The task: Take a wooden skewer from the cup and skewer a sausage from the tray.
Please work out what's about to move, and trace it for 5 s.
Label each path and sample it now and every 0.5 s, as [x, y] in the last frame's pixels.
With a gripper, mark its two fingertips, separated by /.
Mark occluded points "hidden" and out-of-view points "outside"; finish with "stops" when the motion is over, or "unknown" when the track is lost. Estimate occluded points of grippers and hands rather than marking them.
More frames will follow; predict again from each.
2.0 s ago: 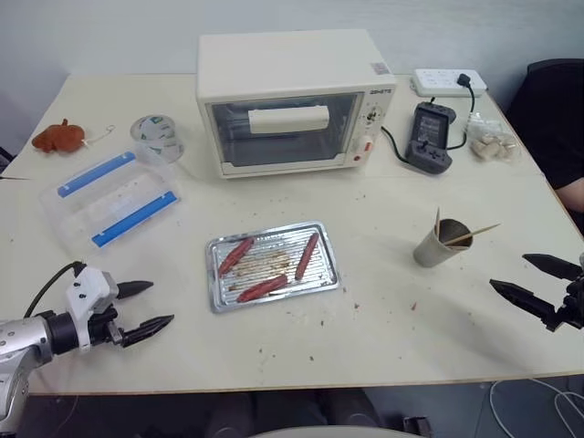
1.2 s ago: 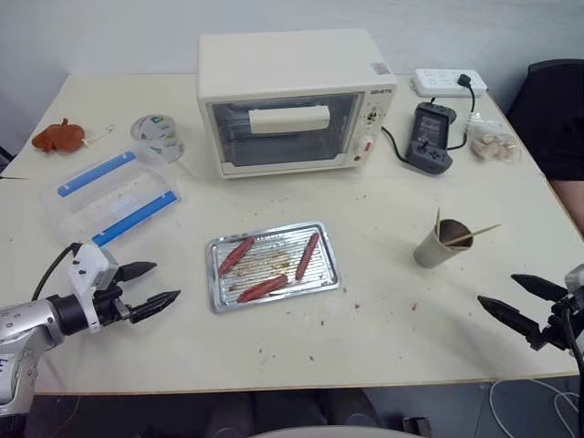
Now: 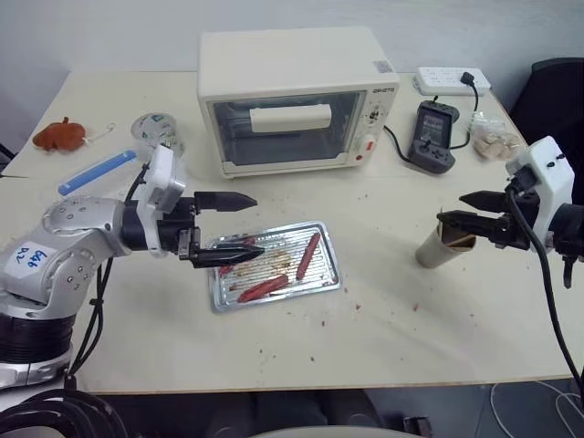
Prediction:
wooden skewer: [437, 235] [437, 234] [445, 212] [399, 92] [359, 116] [354, 112] [349, 110] [350, 109] [351, 111] [276, 140] [218, 213]
left gripper: [258, 203]/[266, 250] [267, 204]/[273, 253] [276, 198]/[283, 248] [280, 140]/[306, 180] [298, 131]/[328, 167] [313, 124]/[328, 141] [317, 130]/[337, 142] [328, 133]/[337, 136] [329, 134]/[338, 137] [258, 156]/[265, 161] [197, 217]/[205, 226]
right gripper: [458, 198]/[436, 215] [437, 214]/[432, 218] [448, 183]/[443, 186] [412, 63]/[407, 67] [384, 81]/[379, 85] [378, 82]/[373, 86] [376, 78]/[371, 81] [377, 77]/[372, 81] [380, 79]/[374, 84] [377, 138]/[370, 141] [327, 196]/[330, 227]

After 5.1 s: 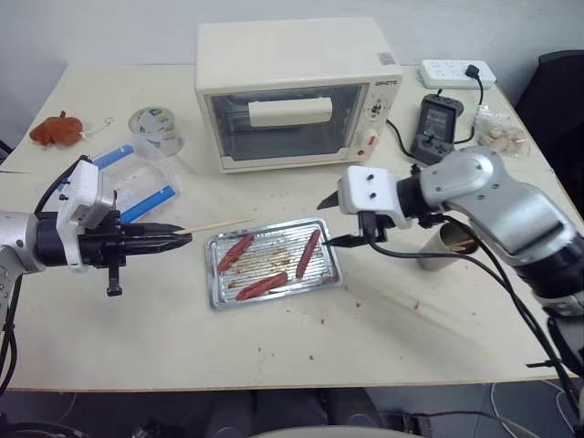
wooden skewer: [206, 227] [201, 240] [200, 238] [205, 234] [209, 233] [222, 233] [240, 232] [251, 228] [255, 228] stops
red sausage: [307, 253] [301, 254] [296, 258] [298, 262] [300, 260] [314, 247] [340, 221] [334, 226] stops
left gripper: [185, 229]/[193, 239] [179, 243]/[186, 251] [179, 241]/[186, 249] [183, 237]/[189, 246] [187, 235]/[194, 244] [200, 233]/[206, 243] [219, 231]/[224, 241] [230, 225]/[234, 235] stops
right gripper: [317, 208]/[322, 244] [295, 233]/[310, 265] [292, 246]/[304, 268] [298, 253]/[304, 265] [301, 251]/[306, 263] [318, 240]/[322, 249] [348, 215]/[350, 227] [343, 220]/[345, 233] stops

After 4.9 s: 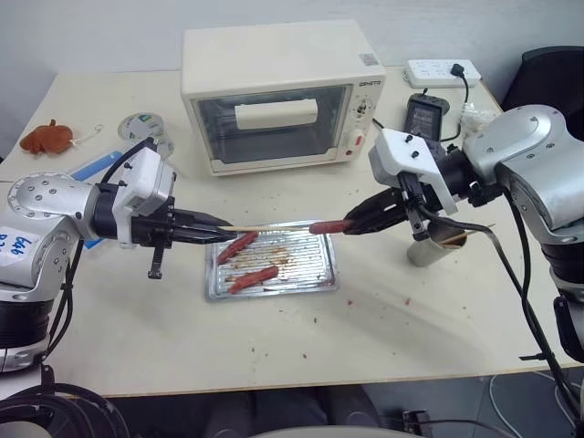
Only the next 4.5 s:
wooden skewer: [256, 229] [257, 228] [250, 224] [261, 224] [217, 211] [158, 195] [99, 178] [92, 186] [93, 205] [90, 218]
red sausage: [335, 226] [332, 225] [335, 224] [326, 224] [270, 206] [203, 181] [136, 157] [128, 167] [128, 188] [125, 201]
left gripper: [234, 225]/[237, 235] [236, 224]/[240, 235] [229, 221]/[233, 231] [240, 221]/[244, 231] [194, 213]/[200, 222] [133, 204]/[141, 211] [72, 194]/[83, 201] [58, 191]/[71, 200] [46, 198]/[65, 210] [17, 214]/[40, 226]
right gripper: [343, 221]/[344, 234] [340, 219]/[341, 232] [344, 218]/[345, 231] [335, 218]/[337, 231] [339, 189]/[337, 212] [347, 151]/[341, 186] [354, 112]/[345, 160] [356, 122]/[346, 168] [362, 130]/[350, 174] [362, 136]/[350, 177]

